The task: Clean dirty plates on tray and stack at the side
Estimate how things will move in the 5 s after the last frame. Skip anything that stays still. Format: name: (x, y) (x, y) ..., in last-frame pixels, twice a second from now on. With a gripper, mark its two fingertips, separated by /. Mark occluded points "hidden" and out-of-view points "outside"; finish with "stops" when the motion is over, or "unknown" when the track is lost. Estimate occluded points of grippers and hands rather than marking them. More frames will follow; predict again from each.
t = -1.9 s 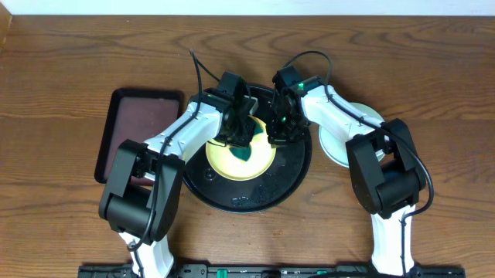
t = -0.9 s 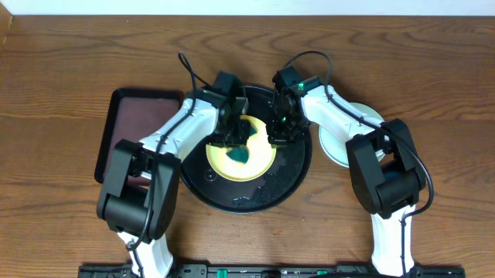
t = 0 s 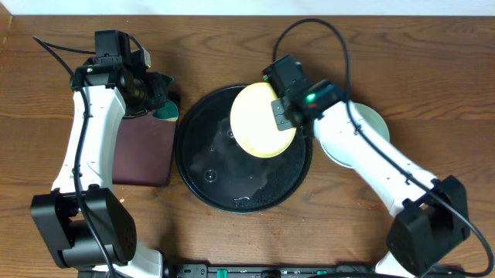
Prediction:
yellow plate: (263, 120) (255, 107) (253, 108) (256, 115) (299, 118) (362, 117) (358, 137) (354, 134) stops
green and yellow sponge: (165, 98) (165, 98) (165, 98) (165, 98) (165, 98) (165, 98) (165, 98) (156, 113) (152, 124) (148, 135) (148, 137)
robot's left gripper: (161, 98)/(163, 97) (161, 98)/(163, 97) (161, 98)/(163, 97) (161, 98)/(163, 97) (161, 98)/(163, 97) (161, 98)/(163, 97) (161, 98)/(163, 97) (152, 113)/(154, 113) (141, 127)/(144, 126) (137, 134)/(156, 129) (130, 85)/(157, 78)
robot's right gripper: (295, 109)/(295, 109) (284, 105)/(284, 105) (282, 100)/(282, 100) (277, 116)/(277, 116) (322, 112)/(322, 112) (402, 126)/(402, 126) (391, 148)/(393, 148) (348, 108)/(366, 113) (304, 110)/(323, 109) (302, 110)/(323, 110) (330, 86)/(370, 88)

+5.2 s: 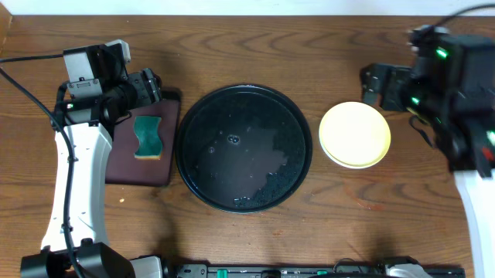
robot's left gripper: (132, 86)/(159, 79) (132, 86)/(159, 79) (132, 86)/(160, 79) (132, 86)/(160, 79) (132, 86)/(160, 79) (132, 86)/(160, 79) (132, 86)/(160, 79) (128, 87)/(159, 83) (128, 133)/(161, 132) (135, 154)/(167, 154) (130, 159)/(163, 158)
robot's right gripper: (361, 73)/(407, 77) (379, 88)/(430, 92) (391, 108)/(440, 115) (379, 149)/(423, 152) (362, 158)/(403, 158) stops

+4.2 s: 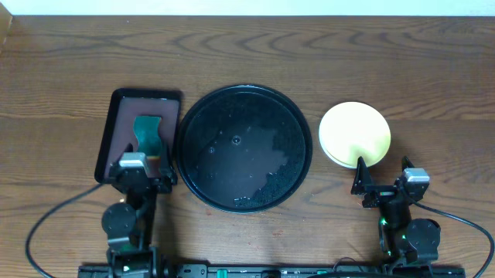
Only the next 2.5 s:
robot's left gripper: (133, 145)/(165, 144) (134, 159)/(166, 159) (130, 159)/(163, 158) stops

